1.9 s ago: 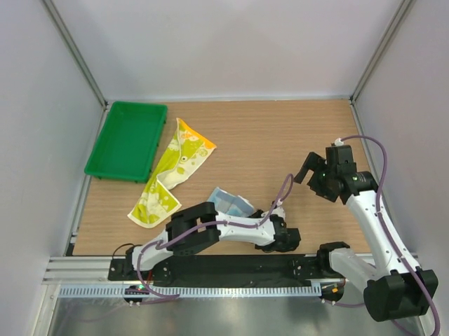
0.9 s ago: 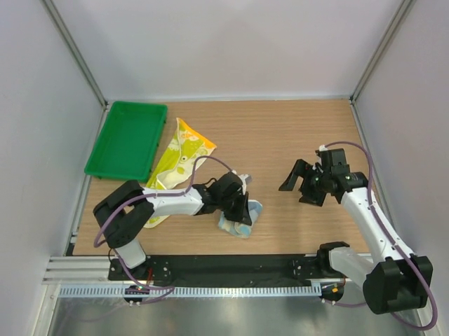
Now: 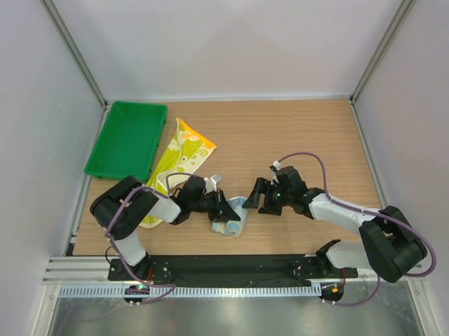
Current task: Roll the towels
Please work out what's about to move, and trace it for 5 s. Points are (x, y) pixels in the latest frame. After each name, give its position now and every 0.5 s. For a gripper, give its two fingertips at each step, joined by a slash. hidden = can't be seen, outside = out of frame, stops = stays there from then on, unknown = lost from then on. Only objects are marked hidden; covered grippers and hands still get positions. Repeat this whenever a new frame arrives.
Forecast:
robot's left gripper: (239, 219)/(239, 219) (238, 219)/(240, 218) (233, 218)/(242, 219) (233, 212)/(247, 221) (233, 219)/(246, 230) (236, 227)/(242, 232) (234, 229)/(237, 231) (231, 227)/(234, 228) (227, 229)/(230, 229) (227, 230)/(237, 228) (207, 225)/(230, 225)
robot's right gripper: (243, 206)/(258, 211) (239, 207)/(243, 208) (243, 207)/(245, 207) (243, 207)/(246, 208) (244, 209)/(247, 209) (245, 209)/(248, 210) (242, 194)/(260, 198) (246, 189)/(261, 195) (234, 207)/(246, 212) (228, 215)/(232, 216) (227, 213)/(231, 214)

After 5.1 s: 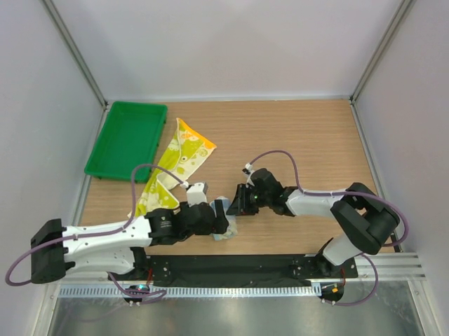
blue patterned towel: (224, 218) (223, 219) (221, 220) (218, 219) (214, 218) (190, 195) (144, 143) (133, 116) (138, 114) stops
robot's left gripper: (204, 223)/(227, 222) (198, 230)/(219, 224) (202, 227)/(219, 219) (210, 224)/(224, 217) (219, 221)/(220, 221) (189, 190)/(189, 189) (145, 146)/(145, 146) (128, 107)/(128, 106) (137, 116)/(138, 116) (137, 120)/(140, 104) (130, 115)/(135, 96)
robot's right gripper: (227, 213)/(231, 213) (227, 214)/(231, 214) (225, 215)/(229, 215) (223, 216)/(228, 216) (220, 216)/(234, 216) (248, 172)/(270, 178) (248, 188)/(269, 193) (246, 186)/(267, 190) (245, 181)/(266, 184) (246, 179)/(268, 182) (256, 182)/(277, 185)

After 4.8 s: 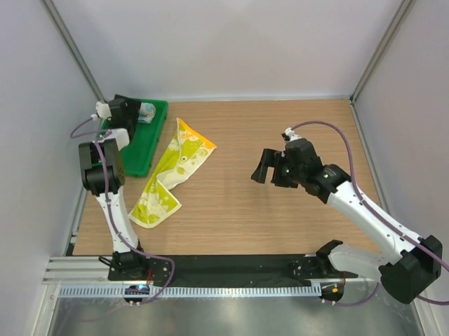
yellow-green crocodile towel: (173, 174) (173, 174) (173, 174) (173, 174) (180, 176) (214, 182) (222, 183) (222, 183) (222, 183) (225, 183) (230, 183)
robot's left gripper: (134, 120)/(138, 101) (133, 107)/(146, 89) (176, 144)/(196, 137) (179, 144)/(184, 143) (206, 150)/(206, 150) (256, 178)/(271, 182) (205, 185)/(225, 186) (176, 202)/(195, 197) (167, 210)/(184, 202) (168, 220)/(184, 211) (189, 208)/(190, 207)
robot's right gripper: (252, 177)/(274, 180) (258, 190)/(279, 193) (262, 198)/(283, 201) (263, 200)/(284, 203) (274, 190)/(297, 193) (296, 174)/(321, 183) (280, 186)/(299, 195) (277, 178)/(290, 187) (282, 178)/(283, 178) (289, 174)/(289, 175) (287, 178)/(288, 178)

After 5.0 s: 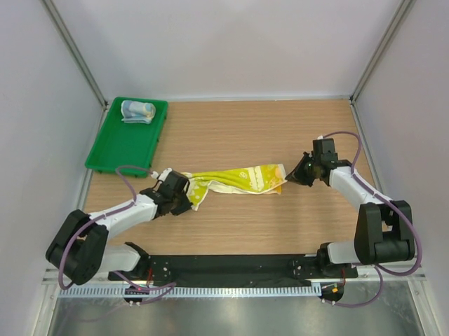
yellow-green crocodile towel: (230, 183) (230, 183) (229, 183) (229, 183) (229, 185) (242, 188) (242, 201) (240, 210) (240, 196) stops
robot's left gripper: (190, 208)/(190, 208) (187, 207)/(188, 207) (184, 212)/(205, 207) (184, 212)/(194, 210) (187, 210)/(187, 210) (178, 182)/(178, 182) (163, 191)/(163, 191) (183, 187)/(183, 187) (179, 161)/(194, 152) (168, 182)/(183, 174) (165, 212)/(179, 203)
robot's right gripper: (287, 178)/(288, 179) (289, 175)/(289, 175) (288, 174)/(289, 174) (288, 175)/(289, 175) (289, 176)/(289, 176) (306, 162)/(306, 162) (331, 185)/(331, 185) (310, 184)/(311, 184) (294, 142)/(312, 153) (303, 157)/(322, 171) (294, 178)/(313, 191)

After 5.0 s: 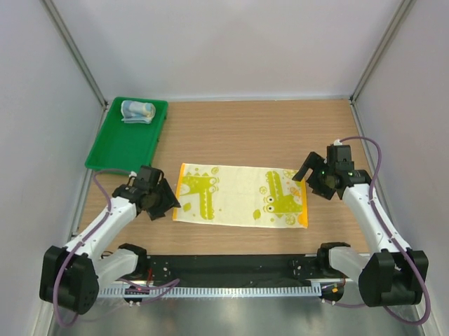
yellow-green crocodile towel: (240, 196) (240, 196) (239, 197) (238, 198) (237, 198) (236, 198) (235, 197) (235, 198) (235, 192) (235, 183) (235, 177)
robot's left gripper: (166, 214)/(179, 206) (169, 221)/(180, 213) (178, 215)/(178, 215) (175, 212)/(175, 212) (174, 213)/(174, 213) (173, 214)/(173, 214) (173, 214)/(173, 214) (178, 225)/(178, 224) (179, 208)/(179, 208) (176, 188)/(176, 188) (175, 178)/(175, 178)
robot's right gripper: (294, 178)/(313, 191) (294, 179)/(313, 192) (295, 183)/(313, 196) (302, 206)/(314, 217) (296, 217)/(308, 226) (299, 225)/(302, 227) (299, 220)/(300, 220) (298, 209)/(298, 209) (297, 198)/(298, 199) (299, 172)/(300, 172) (296, 162)/(297, 163)

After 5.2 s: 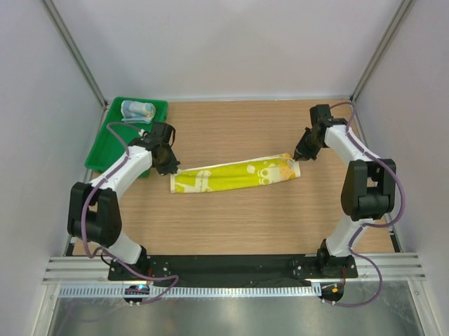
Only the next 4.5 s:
yellow-green crocodile towel: (235, 174) (235, 174) (235, 174) (235, 174) (235, 174) (235, 173) (235, 178) (235, 185) stops
robot's left gripper: (175, 172)/(175, 172) (171, 170)/(178, 167) (160, 169)/(170, 163) (172, 186)/(183, 181) (169, 185)/(180, 181) (176, 181)/(176, 181) (169, 188)/(169, 188) (161, 214)/(178, 206) (183, 198)/(188, 196) (191, 208)/(193, 207)
robot's right gripper: (295, 159)/(296, 160) (286, 145)/(300, 154) (289, 147)/(296, 152) (276, 166)/(276, 166) (276, 171)/(277, 171) (276, 174)/(277, 175) (273, 172)/(277, 175) (276, 170)/(282, 174) (270, 172)/(270, 172) (279, 182)/(279, 182)

